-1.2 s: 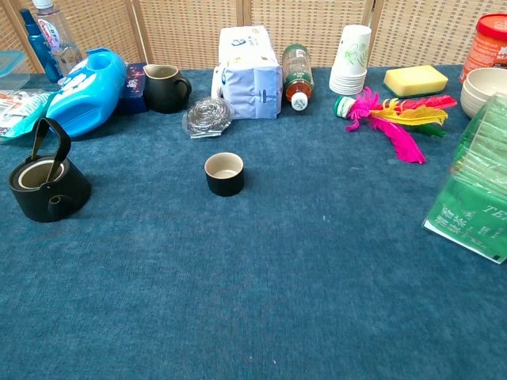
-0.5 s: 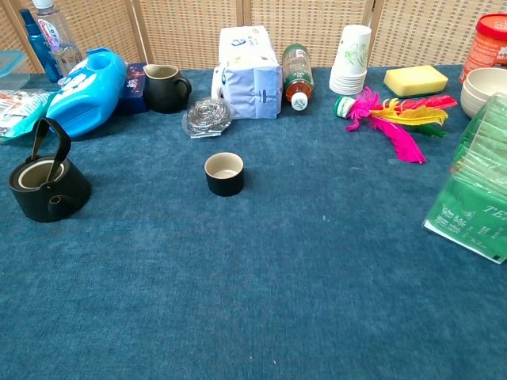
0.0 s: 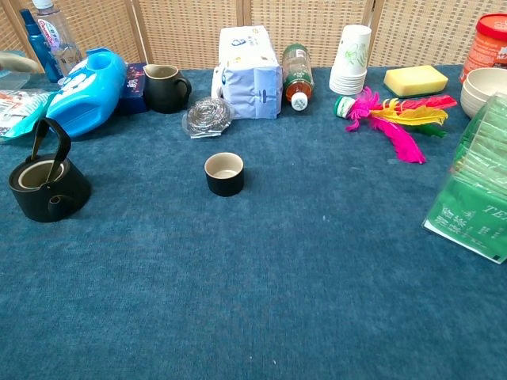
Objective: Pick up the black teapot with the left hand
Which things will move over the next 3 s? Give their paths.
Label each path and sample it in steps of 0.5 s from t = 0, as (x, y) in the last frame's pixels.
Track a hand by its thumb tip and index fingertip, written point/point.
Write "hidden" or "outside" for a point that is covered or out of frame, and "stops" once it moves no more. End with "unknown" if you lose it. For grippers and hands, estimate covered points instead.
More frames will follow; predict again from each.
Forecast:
black teapot: (50, 180) (50, 180) (52, 179) (52, 183) (63, 157) (68, 123) (95, 116)
left robot hand: (0, 145)/(40, 70) (48, 154)/(93, 71) (71, 162)/(124, 91) (67, 158)/(94, 140) (67, 134)/(76, 132) (72, 96)/(74, 93) (101, 89)/(104, 88)

